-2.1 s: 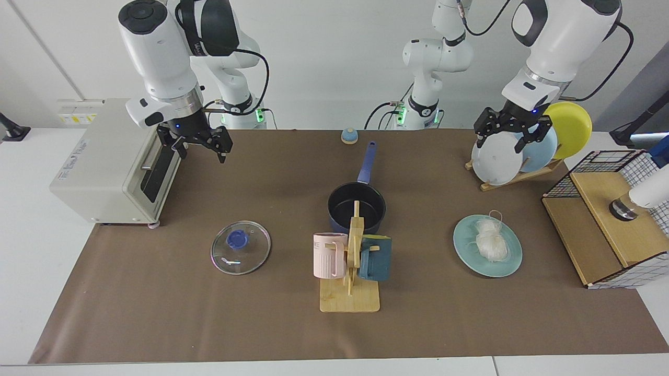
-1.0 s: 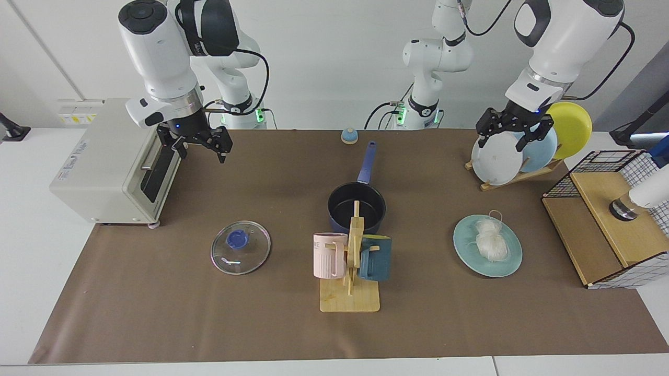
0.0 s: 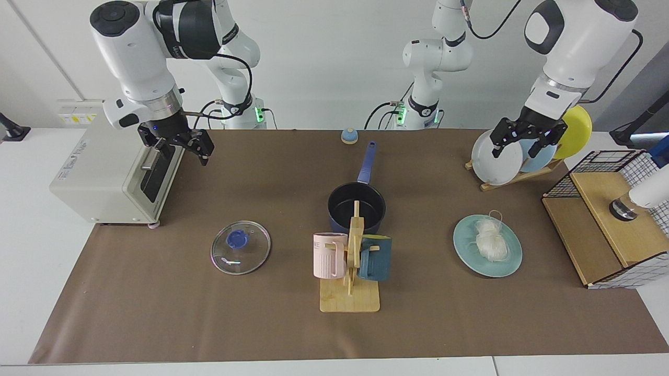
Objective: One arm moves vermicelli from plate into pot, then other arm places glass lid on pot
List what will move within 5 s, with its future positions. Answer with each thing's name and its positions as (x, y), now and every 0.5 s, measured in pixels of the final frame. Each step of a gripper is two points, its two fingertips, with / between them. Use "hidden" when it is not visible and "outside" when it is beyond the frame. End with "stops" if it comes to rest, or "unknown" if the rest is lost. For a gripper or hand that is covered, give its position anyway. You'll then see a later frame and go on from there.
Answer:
white vermicelli bundle: (491, 239) (491, 239) (491, 239) (491, 239) (491, 239) (491, 239) (492, 239) (495, 222) (464, 186) (410, 173) (379, 191)
robot's left gripper: (496, 156)/(530, 155) (506, 200)/(539, 198) (501, 219)/(534, 220) (482, 227)/(513, 230) (482, 236)/(512, 237) (476, 240)/(504, 241) (480, 244)/(496, 244) (490, 231)/(502, 229) (463, 179)/(476, 177) (392, 173)/(405, 171) (367, 194)/(379, 192)
robot's right gripper: (170, 158)/(205, 164) (172, 157)/(207, 163) (187, 190)/(221, 193) (218, 222)/(249, 224) (223, 238)/(253, 239) (219, 246)/(250, 246) (222, 247)/(252, 246) (227, 252)/(252, 251) (232, 252)/(247, 251) (227, 248)/(254, 248) (228, 243)/(254, 243)

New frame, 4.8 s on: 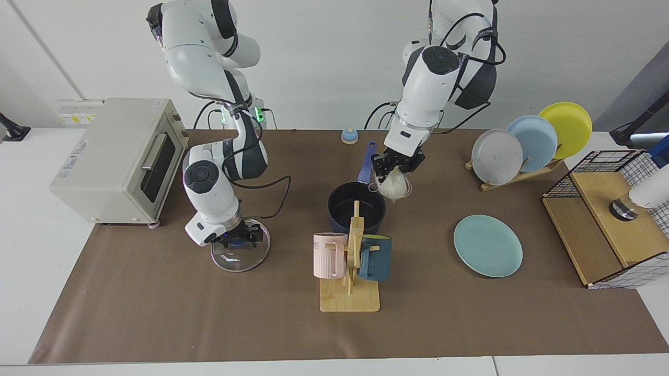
white vermicelli bundle: (392, 183) (366, 199) (361, 209) stops
glass lid with blue knob: (240, 245) (240, 242) (238, 237) (239, 222) (252, 210) (288, 199) (331, 188) (356, 200) (357, 204) stops
robot's left gripper: (381, 183)/(394, 181) (354, 198)/(366, 195) (350, 210)/(362, 207) (351, 214)/(367, 210) (365, 202)/(392, 194) (432, 165)/(460, 157) (452, 129)/(483, 122) (482, 130)/(515, 127) (491, 139)/(522, 136) (489, 144)/(522, 143) (489, 143)/(522, 143)
robot's right gripper: (228, 246)/(255, 245) (234, 243)/(248, 243) (230, 238)/(244, 238) (227, 213)/(242, 212) (240, 212)/(254, 212) (280, 199)/(295, 200) (325, 186)/(339, 188) (349, 197)/(363, 200) (350, 203)/(364, 207) stops

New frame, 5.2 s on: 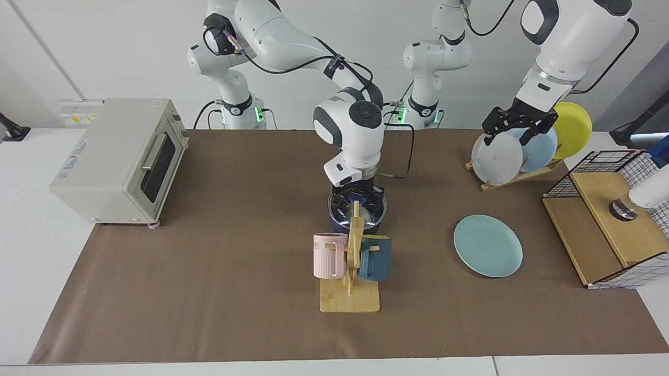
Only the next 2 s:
robot's right gripper: (350, 204)/(363, 208) (350, 204)/(363, 207) (340, 192)/(369, 200) (315, 176)/(347, 184) (241, 184)/(278, 187)

